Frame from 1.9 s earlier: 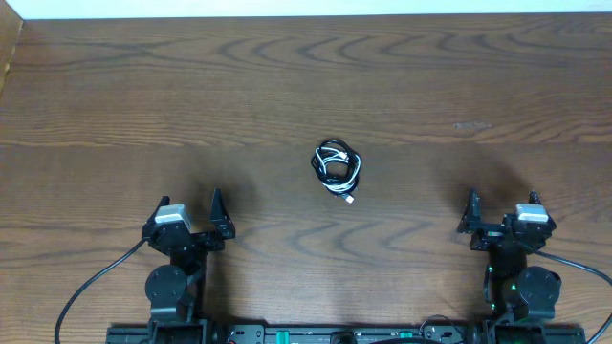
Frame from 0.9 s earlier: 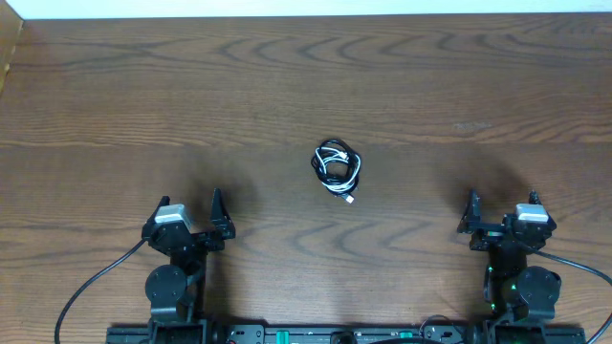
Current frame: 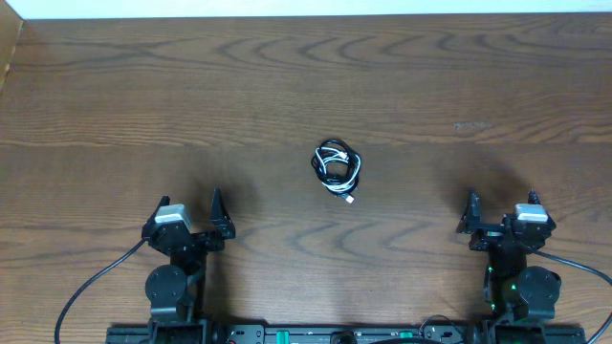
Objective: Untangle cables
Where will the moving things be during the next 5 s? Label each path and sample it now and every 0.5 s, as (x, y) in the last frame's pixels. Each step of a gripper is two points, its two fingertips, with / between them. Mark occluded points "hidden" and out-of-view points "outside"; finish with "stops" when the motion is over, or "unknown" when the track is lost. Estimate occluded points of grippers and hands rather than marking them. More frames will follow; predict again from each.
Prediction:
black cable: (336, 167) (336, 167) (336, 167) (336, 167) (336, 167) (336, 167) (336, 167) (337, 168) (345, 172) (354, 176) (363, 182)
white cable: (338, 170) (338, 170) (338, 170) (338, 170) (338, 170) (338, 170) (338, 170) (339, 171) (348, 176) (356, 181) (365, 188)
robot's left gripper: (169, 196)/(218, 191) (173, 199)/(220, 193) (186, 191)/(232, 187) (193, 170)/(239, 164) (252, 168)/(296, 179) (267, 135)/(311, 141) (299, 157)/(338, 158) (318, 171)/(339, 172) (315, 174)/(336, 175) (332, 181)/(334, 182) (355, 179)/(357, 179)
robot's right gripper: (472, 190)/(527, 193) (467, 194)/(520, 197) (468, 194)/(521, 198) (460, 200)/(511, 203) (454, 203)/(504, 205) (436, 193)/(481, 191) (435, 193)/(479, 192) (435, 193)/(479, 192) (435, 193)/(479, 192) (435, 193)/(479, 192) (418, 185)/(452, 185)

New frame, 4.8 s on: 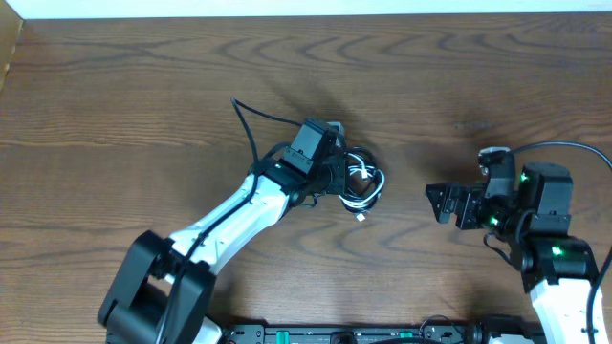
black cable: (359, 179) (369, 186) (372, 186) (375, 185) (375, 187) (375, 190) (371, 187) (365, 179) (368, 180) stops
white cable: (361, 184) (370, 192) (373, 193) (376, 193) (378, 198) (378, 203) (375, 203) (373, 198) (377, 199) (383, 204) (380, 197)
robot's left gripper: (345, 174)/(348, 174) (357, 181)/(359, 181) (360, 180)/(362, 180) (363, 182)/(366, 182) (367, 184)/(369, 184) (368, 176)/(382, 172) (359, 170)/(360, 170) (351, 163)/(352, 163) (361, 152)/(361, 151) (354, 138)/(356, 133) (309, 170)/(323, 157)
robot's right gripper: (428, 187)/(469, 187) (391, 189)/(419, 188) (378, 197)/(397, 201) (384, 191)/(394, 195) (391, 196)/(391, 196) (386, 202)/(386, 202) (389, 205)/(389, 205) (391, 203)/(391, 203) (391, 199)/(391, 199) (394, 202)/(394, 202) (400, 207)/(400, 207)

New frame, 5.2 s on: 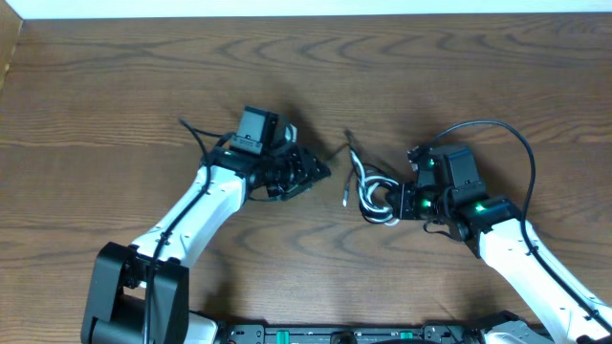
black cable: (368, 178) (360, 181) (361, 186) (361, 187) (360, 181) (350, 180) (338, 190) (337, 195) (360, 190) (376, 188) (374, 186)
white cable: (376, 192) (363, 191) (362, 194) (363, 194) (365, 185) (352, 182) (338, 191) (340, 198) (362, 194) (378, 192) (376, 199)
robot's left gripper: (314, 182)/(331, 172) (332, 190)/(346, 185) (342, 194)/(357, 191) (351, 194)/(352, 194) (349, 176)/(351, 176) (336, 182)/(338, 182) (340, 191)/(341, 190) (320, 194)/(322, 194) (355, 190)/(357, 190) (378, 179)/(379, 179) (341, 163)/(343, 162)
robot's right gripper: (387, 195)/(387, 195) (375, 193)/(375, 193) (372, 195)/(372, 195) (375, 201)/(377, 201) (402, 216)/(406, 216) (380, 191)/(397, 193) (371, 192)/(385, 192) (372, 188)/(392, 191) (373, 196)/(390, 198) (399, 209)/(403, 209) (404, 212)/(404, 212)

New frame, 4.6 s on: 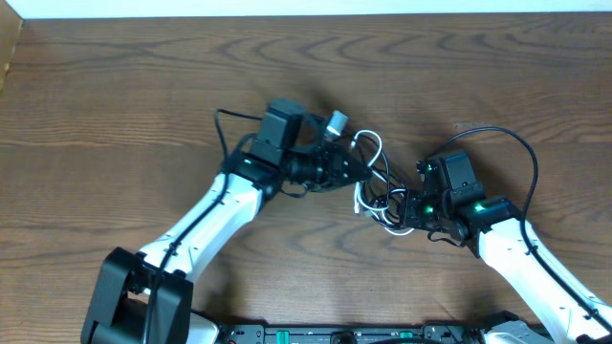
black cable: (379, 188) (373, 185) (367, 183) (368, 184) (365, 187) (363, 195) (340, 172) (334, 178) (335, 179) (337, 182) (337, 185)
white cable: (381, 191) (374, 201) (369, 211) (369, 213) (365, 213) (361, 214) (349, 186) (340, 188) (339, 191) (342, 193) (341, 195)
robot's left gripper: (370, 173)/(371, 172) (329, 175)/(338, 169) (336, 192)/(349, 189) (356, 201)/(369, 200) (363, 195)/(370, 195) (367, 196)/(368, 196) (342, 155)/(344, 155) (338, 167)/(339, 167) (340, 170)/(341, 170) (344, 174)/(345, 173) (349, 177)/(350, 177)
robot's right gripper: (401, 210)/(403, 210) (402, 209)/(402, 209) (385, 198)/(385, 198) (383, 200)/(383, 200) (381, 200)/(381, 200) (372, 200)/(372, 200) (401, 216)/(413, 218) (376, 188)/(392, 188) (353, 186)/(361, 186) (359, 184)/(364, 184) (358, 179)/(359, 180)

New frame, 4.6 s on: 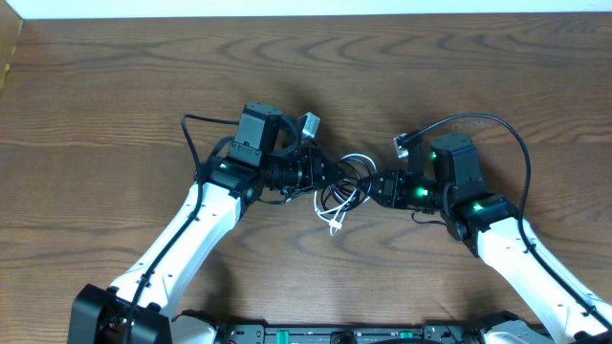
black cable: (338, 183) (337, 185) (336, 187) (335, 187) (333, 182) (326, 185) (313, 187) (317, 191) (327, 197) (330, 203) (338, 206)
white cable: (342, 194) (341, 196) (339, 198) (337, 198) (333, 197) (345, 204) (351, 209) (356, 221) (365, 232) (371, 239) (375, 242)
robot's left gripper: (344, 174)/(345, 173) (349, 178)/(350, 177) (339, 174)/(340, 173) (327, 177)/(329, 177) (331, 168)/(333, 167) (326, 174)/(327, 174) (307, 171)/(308, 170) (318, 178)/(320, 178) (334, 184)/(335, 184) (348, 196)/(349, 196) (339, 196)/(345, 197)
robot's right gripper: (359, 183)/(363, 184) (359, 182)/(359, 182) (405, 212)/(405, 212) (369, 194)/(377, 195) (347, 218)/(354, 216) (404, 227)/(404, 227) (476, 228)/(476, 228) (427, 170)/(442, 175) (367, 192)/(377, 185) (364, 190)/(365, 189) (382, 196)/(382, 196)

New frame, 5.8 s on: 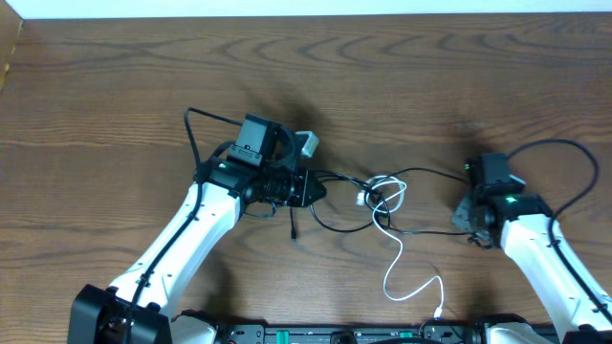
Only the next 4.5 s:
black cable: (368, 204) (371, 196) (363, 186) (352, 181) (344, 192) (350, 191) (351, 191) (352, 185) (296, 171) (279, 168)
white cable: (395, 236) (399, 237) (395, 235) (386, 228) (379, 226) (383, 226) (383, 226) (382, 225) (294, 206) (266, 207)
robot's left gripper: (324, 190)/(325, 190) (286, 172)/(287, 172) (227, 143)/(228, 143) (260, 153)/(277, 148) (300, 178)/(319, 175) (341, 192)/(360, 193) (363, 195)/(382, 196) (359, 192)/(361, 192) (252, 131)/(254, 130) (289, 135)/(290, 135)
robot's right gripper: (480, 222)/(480, 222) (524, 230)/(524, 230) (532, 229)/(532, 229) (456, 176)/(456, 176) (435, 151)/(435, 151) (435, 153)/(435, 153) (435, 153)/(435, 153) (445, 163)/(445, 163) (517, 187)/(517, 187) (463, 159)/(472, 163)

